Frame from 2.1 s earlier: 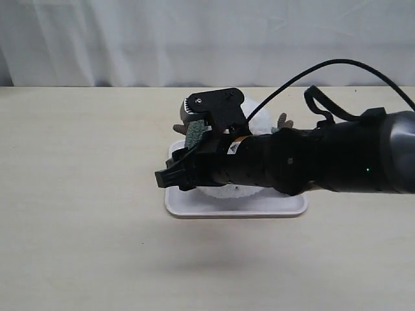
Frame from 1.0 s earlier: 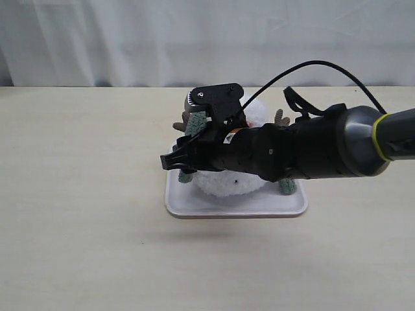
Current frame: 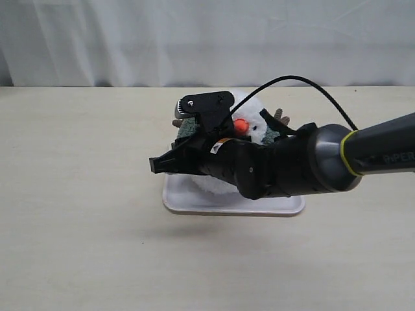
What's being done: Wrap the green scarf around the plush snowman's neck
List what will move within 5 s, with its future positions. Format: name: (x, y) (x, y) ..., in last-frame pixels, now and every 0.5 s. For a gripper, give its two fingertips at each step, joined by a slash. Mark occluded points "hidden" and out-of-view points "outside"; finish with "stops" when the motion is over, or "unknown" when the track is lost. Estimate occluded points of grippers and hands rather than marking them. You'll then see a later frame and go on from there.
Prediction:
green scarf: (234, 147) (234, 147) (234, 147) (234, 147) (232, 152) (233, 156) (235, 160) stops
robot's right gripper: (174, 151)/(193, 147) (178, 139)/(181, 138) (179, 50)/(182, 48) (201, 68)/(203, 67) (209, 112)/(211, 110) (209, 118)/(211, 117) (204, 130)/(206, 128) (194, 104)/(203, 96) (175, 192)/(174, 165) (189, 200)/(171, 174) (194, 190)/(182, 171)

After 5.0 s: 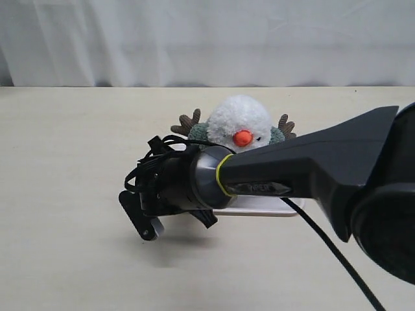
green scarf: (237, 161) (244, 161) (246, 161) (248, 162) stops
robot's right gripper: (194, 190)/(182, 171) (195, 178)/(193, 176) (186, 174)/(185, 171) (218, 183)/(217, 180) (222, 203)/(221, 200) (219, 207)/(213, 180) (194, 206)/(186, 165) (179, 115)/(182, 104) (223, 87)/(225, 85) (200, 135)/(201, 134) (207, 131)/(209, 129)

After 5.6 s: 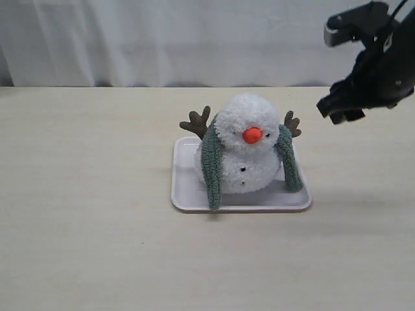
green scarf: (250, 163) (250, 163) (249, 163) (246, 164) (241, 168) stops
robot's right gripper: (330, 121)/(362, 107) (289, 179)/(309, 160) (292, 177)/(294, 175) (272, 185)/(273, 184) (266, 216)/(267, 215) (257, 217)/(261, 213) (253, 242)/(268, 236) (249, 225)/(267, 222) (237, 204)/(251, 193) (260, 86)/(263, 84) (315, 30)/(318, 28)

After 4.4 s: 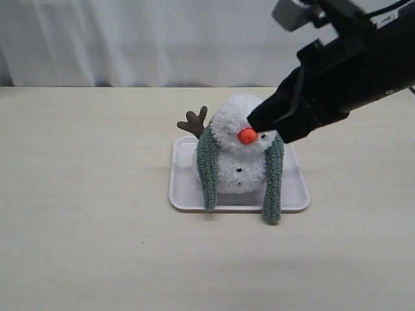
robot's right gripper: (252, 122)/(254, 120) (299, 45)/(301, 43) (338, 10)/(341, 8) outside outside stops

